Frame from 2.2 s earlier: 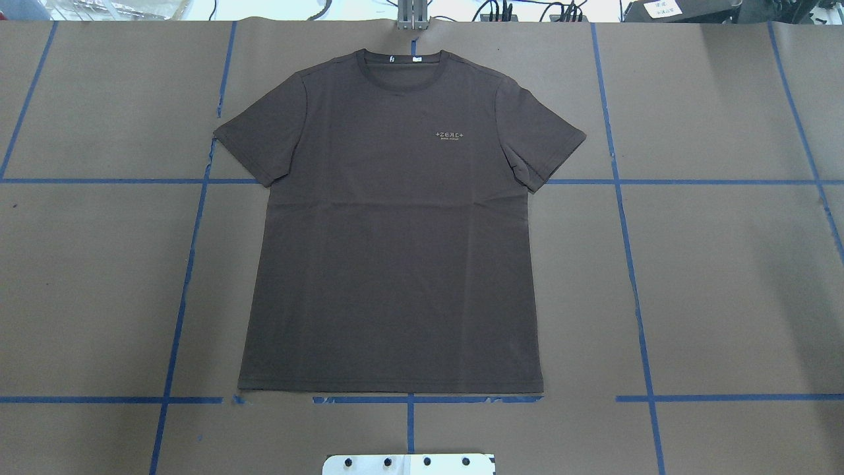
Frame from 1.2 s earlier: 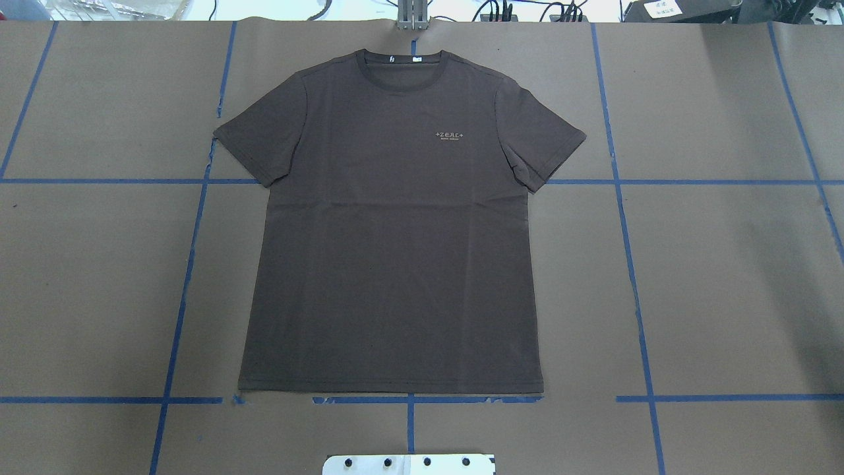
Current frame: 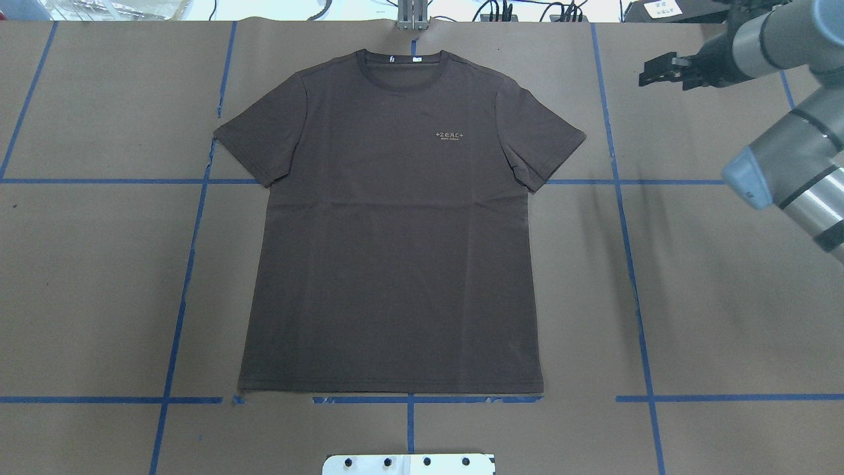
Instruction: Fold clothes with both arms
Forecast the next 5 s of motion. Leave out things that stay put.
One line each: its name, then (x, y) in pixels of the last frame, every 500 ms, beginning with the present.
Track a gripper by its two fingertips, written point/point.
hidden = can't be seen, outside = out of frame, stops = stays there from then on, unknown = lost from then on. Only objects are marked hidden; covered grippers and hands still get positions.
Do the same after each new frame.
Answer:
robot's left gripper: outside outside outside outside outside outside outside outside outside (3, 73)/(41, 105) (138, 98)/(175, 107)
robot's right gripper: (646, 80)/(687, 83) (575, 109)/(608, 115) (565, 122)/(592, 126) (563, 129)/(590, 133) (564, 131)/(588, 134) (564, 125)/(565, 125) (519, 110)/(520, 110) (475, 117)/(476, 117) (458, 106)/(484, 112) (498, 73)/(545, 79) (627, 54)/(673, 52)

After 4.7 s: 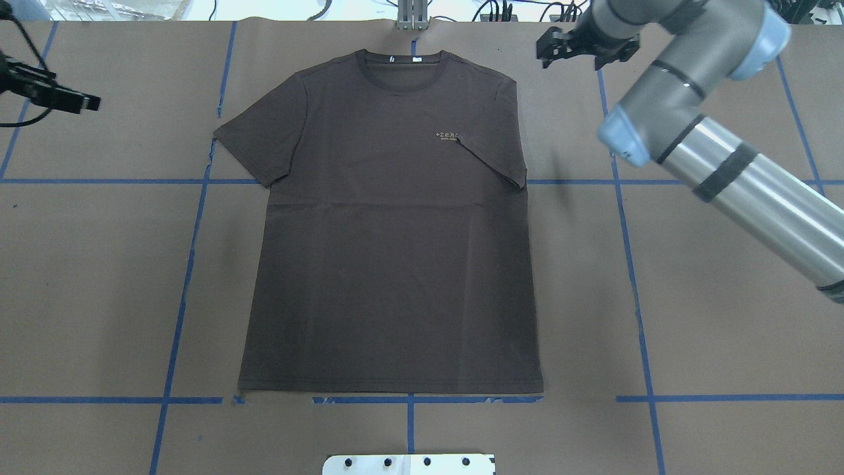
robot's left gripper: (57, 81)/(96, 104) (169, 104)/(198, 108) (209, 116)/(230, 118) (214, 126)/(234, 127) (218, 131)/(236, 132) (229, 132)/(231, 132) (253, 121)/(254, 121) (312, 129)/(313, 129) (317, 137)/(328, 136) (292, 135)/(336, 138) (269, 159)/(315, 163)
robot's right gripper: (537, 65)/(584, 67) (670, 58)/(716, 54) (722, 68)/(767, 63) (726, 71)/(771, 66) (728, 74)/(772, 68) (729, 76)/(774, 70) (730, 77)/(775, 72) (731, 78)/(775, 73) (731, 77)/(775, 72) (686, 80)/(732, 82) (598, 159)/(647, 170)

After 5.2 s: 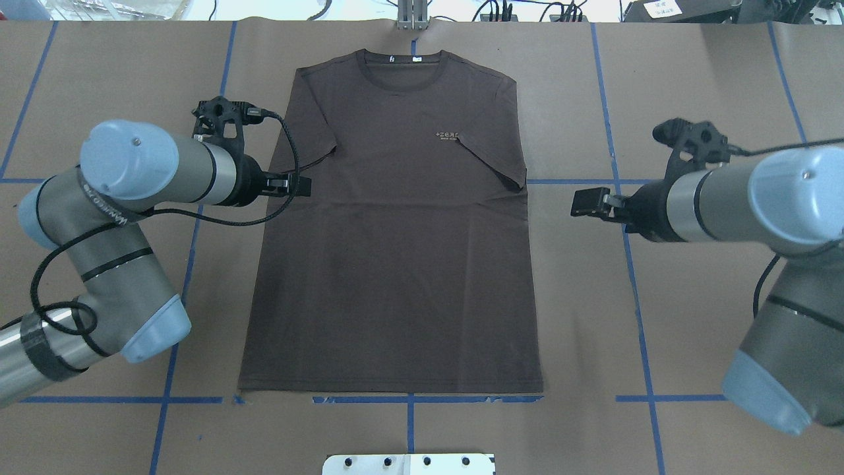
robot's left gripper: (261, 190)/(307, 194) (238, 290)/(283, 288) (237, 358)/(270, 354) (237, 371)/(268, 367) (237, 371)/(267, 368) (236, 372)/(266, 368) (240, 373)/(263, 370) (252, 373)/(253, 372) (254, 372)/(254, 372) stops
robot's right gripper: (576, 208)/(625, 223) (561, 310)/(606, 329) (557, 337)/(601, 354) (557, 337)/(601, 354) (556, 337)/(601, 354) (556, 337)/(601, 354) (557, 337)/(601, 354) (556, 338)/(601, 355) (541, 347)/(580, 364) (512, 365)/(540, 377) (518, 376)/(546, 387)

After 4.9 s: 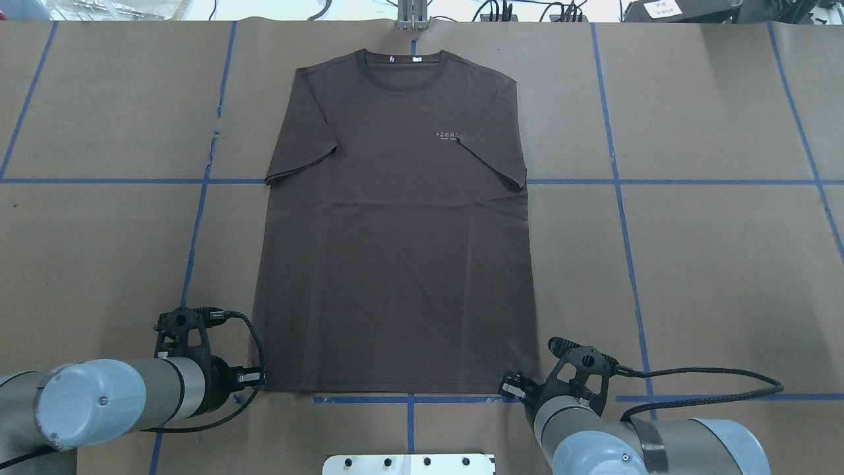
dark brown T-shirt: (397, 230) (397, 230) (397, 239) (399, 267) (401, 295) (398, 302) (396, 261) (392, 251) (389, 242) (387, 233) (385, 228)
robot's left gripper: (259, 374)/(259, 374) (259, 374)/(260, 374) (260, 374)/(261, 374) (265, 374)/(265, 374) (240, 409)/(241, 409) (224, 412)/(224, 412) (248, 274)/(249, 274) (252, 197)/(252, 197) (254, 164)/(255, 164) (257, 158)/(257, 158) (257, 156)/(257, 156)
robot's right gripper: (517, 376)/(545, 387) (525, 378)/(552, 388) (530, 378)/(543, 383) (535, 373)/(536, 373) (584, 388)/(585, 388) (598, 388)/(600, 388) (547, 275)/(549, 276) (520, 200)/(521, 200) (514, 175)/(515, 175) (516, 173)/(517, 173) (521, 160)/(522, 161)

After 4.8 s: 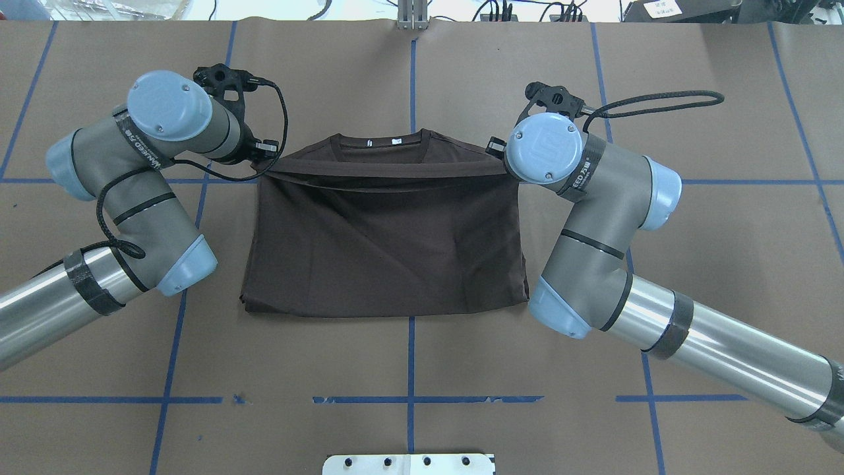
dark brown T-shirt: (385, 228) (385, 228) (385, 228) (385, 228) (385, 228) (385, 228) (385, 228) (383, 228) (367, 211) (343, 177) (323, 157)
robot's left gripper: (257, 156)/(257, 156) (255, 156)/(257, 156) (227, 158)/(261, 166) (194, 210)/(237, 217) (225, 270)/(253, 270) (242, 295)/(269, 294) (258, 304)/(267, 303) (257, 301)/(258, 301) (224, 215)/(225, 215) (230, 107)/(231, 108) (212, 64)/(213, 65)
robot's right gripper: (519, 163)/(520, 164) (519, 161)/(522, 162) (506, 150)/(536, 156) (500, 144)/(549, 153) stops

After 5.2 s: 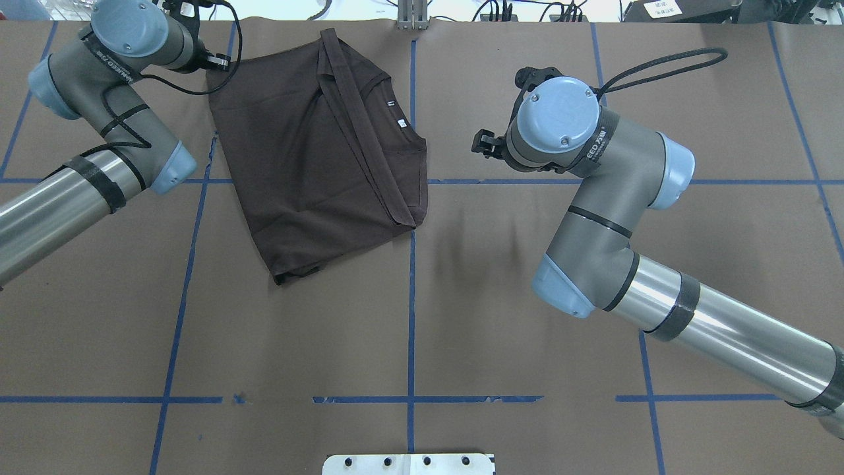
dark brown T-shirt: (315, 153) (315, 153) (315, 153) (315, 153) (316, 153) (316, 155) (341, 174) (391, 211) (439, 247) stops
robot's left gripper: (204, 63)/(216, 66) (188, 65)/(233, 78) (189, 66)/(233, 79) (189, 66)/(233, 79) (186, 69)/(230, 82) (185, 70)/(229, 83) (190, 69)/(234, 82) (194, 67)/(238, 80) (195, 67)/(239, 80) stops
robot's right gripper: (490, 152)/(538, 164) (437, 136)/(474, 152) (407, 138)/(436, 151) (404, 148)/(431, 159) (408, 154)/(426, 161) (416, 158)/(416, 158) (437, 193)/(437, 193) (503, 267)/(504, 267) (537, 291)/(538, 291) (511, 297)/(547, 296) (476, 341)/(521, 331)

